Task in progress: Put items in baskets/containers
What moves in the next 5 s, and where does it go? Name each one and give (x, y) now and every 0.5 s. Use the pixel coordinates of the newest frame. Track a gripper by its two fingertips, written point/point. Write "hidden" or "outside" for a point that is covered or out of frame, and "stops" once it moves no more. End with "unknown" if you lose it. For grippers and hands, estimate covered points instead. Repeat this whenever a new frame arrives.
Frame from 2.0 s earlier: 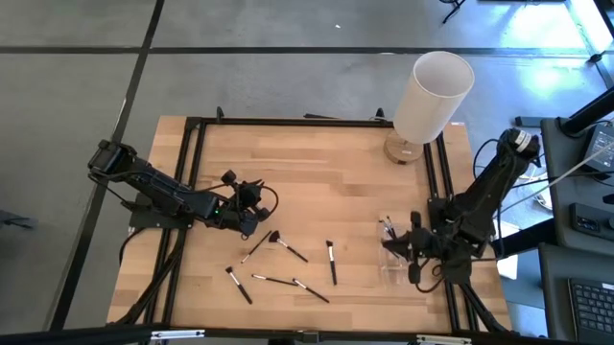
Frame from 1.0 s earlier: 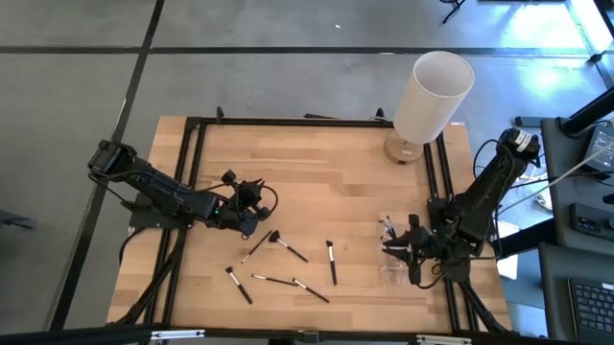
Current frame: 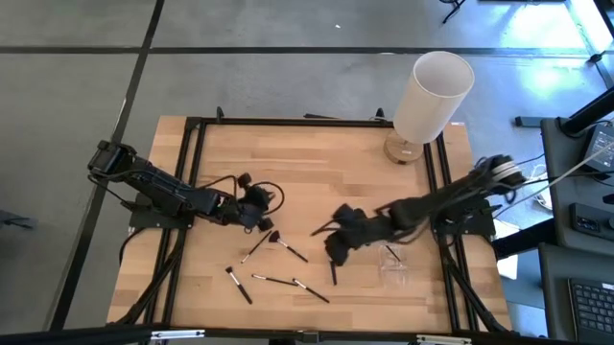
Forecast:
angled makeup brush: (332, 263) (332, 263) (332, 263) (332, 263) (333, 262) (333, 253) hidden (388, 248) stops
robot's left gripper: (275, 195)/(276, 196) (285, 218)/(285, 220) (286, 215)/(286, 217) (284, 211)/(285, 214) stops
robot's right gripper: (324, 242)/(327, 238) (324, 262)/(328, 259) (328, 254)/(332, 251) (326, 251)/(331, 248) (327, 258)/(334, 252) (331, 253)/(333, 251) (336, 232)/(338, 229) (378, 243)/(381, 240) (384, 245)/(387, 242) (383, 253)/(385, 249) (387, 245)/(390, 241)

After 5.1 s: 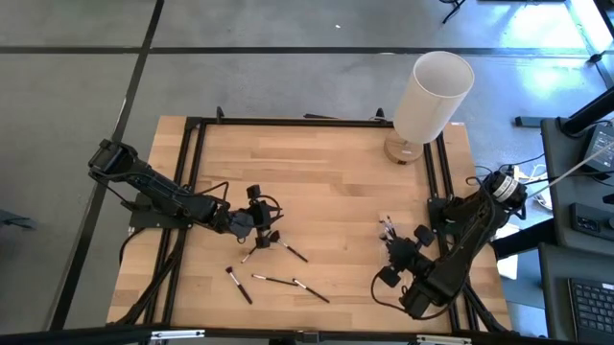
round-tipped makeup brush: (239, 286) (239, 286) (239, 286) (239, 286) (239, 286) (239, 286) (239, 286) (238, 286) (235, 287) (232, 287) (238, 268)
robot's left gripper: (282, 210)/(283, 215) (282, 210)/(283, 214) (284, 206)/(285, 209) (285, 219)/(286, 222) (283, 228)/(284, 231) (246, 249)/(247, 252) (230, 271)/(234, 273) (227, 279)/(240, 279) (231, 283)/(244, 283) (232, 282)/(237, 283) (238, 267)/(241, 268)
robot's right gripper: (387, 245)/(390, 242) (375, 246)/(384, 236) (323, 237)/(329, 225) (298, 208)/(303, 197) (298, 195)/(302, 185) (306, 195)/(309, 184) (311, 172)/(315, 162) (307, 156)/(312, 147) (305, 148)/(310, 138) stops

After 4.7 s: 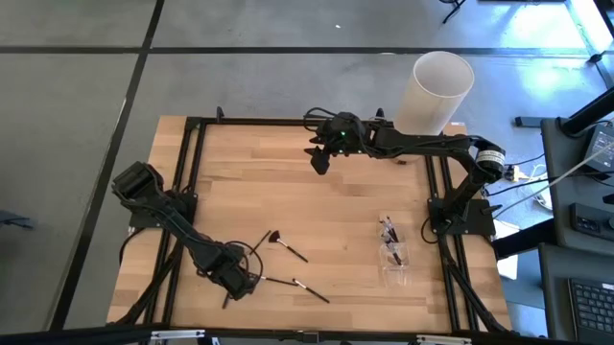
round-tipped makeup brush: (231, 287) (243, 255) (255, 223) (257, 216) (258, 218) (263, 225) (270, 228) (277, 230) (278, 232) (278, 233) (284, 236)
thin fine-tipped makeup brush: (256, 247) (258, 232) (261, 217) (259, 207) (259, 205) (260, 208) (261, 213) stops
robot's left gripper: (232, 282)/(235, 283) (244, 248)/(247, 250) (256, 216)/(259, 219) (257, 212)/(260, 215) (258, 213)/(260, 216) (264, 222)/(266, 225) (271, 227)/(273, 230) (277, 227)/(279, 231) (277, 226)/(279, 229) (273, 221)/(277, 228) (270, 220)/(276, 230)
robot's right gripper: (305, 148)/(310, 139) (296, 155)/(300, 146) (280, 178)/(280, 168) (286, 190)/(284, 180) (277, 218)/(275, 204) (271, 227)/(268, 214) (272, 233)/(269, 220) (272, 233)/(270, 224) (272, 231)/(270, 226) (275, 224)/(273, 219) (278, 217)/(278, 211)

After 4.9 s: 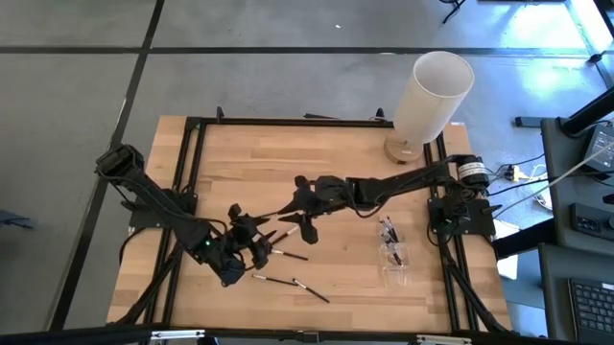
round-tipped makeup brush: (283, 237) (286, 234) (286, 234) (285, 233) (284, 232) (285, 214) (281, 187) (290, 186) (292, 187) (294, 190) (296, 196)
robot's left gripper: (270, 219)/(276, 229) (270, 218)/(276, 226) (284, 219)/(289, 226) (284, 227)/(287, 235) (279, 229)/(281, 233) (281, 212)/(283, 215) (277, 190)/(280, 192) (285, 189)/(288, 191) (290, 192)/(292, 195) (291, 192)/(294, 194) (294, 199)/(296, 202)
robot's right gripper: (278, 218)/(278, 213) (286, 211)/(286, 205) (304, 194)/(305, 188) (305, 199)/(307, 193) (305, 199)/(306, 193) (310, 194)/(312, 189) (311, 187)/(312, 182) (296, 189)/(297, 180) (292, 189)/(292, 179) (291, 190)/(291, 184) (290, 190)/(290, 188)

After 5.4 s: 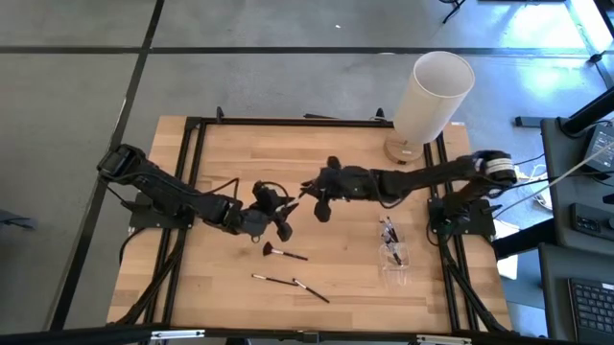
round-tipped makeup brush: (300, 196) (346, 217) (373, 230) hidden hidden hidden (403, 263) stops
fan-shaped makeup brush: (285, 253) (285, 253) (285, 253) (285, 253) (285, 253) (285, 253) (285, 253) (285, 253) (285, 253) (292, 243) (296, 242)
robot's left gripper: (295, 199)/(298, 204) (295, 205)/(299, 215) (298, 209)/(301, 218) (299, 209)/(302, 217) (299, 209)/(302, 217) (300, 214)/(302, 222) (288, 248)/(287, 255) (281, 247)/(280, 253) (279, 249)/(278, 253) (288, 242)/(287, 243) (300, 248)/(300, 249)
robot's right gripper: (300, 190)/(301, 187) (345, 205)/(347, 202) (388, 238)/(389, 235) (389, 249)/(391, 246) (383, 249)/(389, 238) (361, 238)/(368, 224) (337, 240)/(342, 227) (334, 241)/(339, 228) (334, 241)/(339, 228) (330, 242)/(335, 230) (318, 240)/(321, 230)

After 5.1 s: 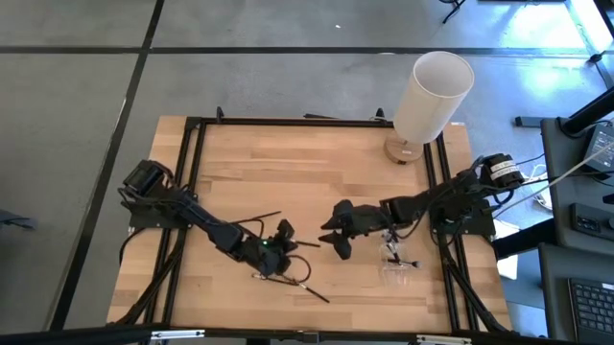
fan-shaped makeup brush: (296, 242) (296, 242) (299, 238) (303, 233) (317, 224) (330, 215) (375, 219) (386, 244) stops
robot's left gripper: (298, 245)/(297, 245) (295, 227)/(295, 230) (273, 206)/(274, 210) (257, 198)/(259, 201) (257, 199)/(259, 202) (256, 204)/(259, 208) stops
robot's right gripper: (318, 239)/(321, 229) (304, 241)/(306, 230) (295, 244)/(297, 234) (309, 239)/(309, 238) (317, 229)/(317, 228) (330, 214)/(330, 213) (373, 222)/(373, 220) (387, 246)/(387, 245) (390, 249)/(390, 246) (390, 245)/(390, 241) (384, 225)/(385, 220)

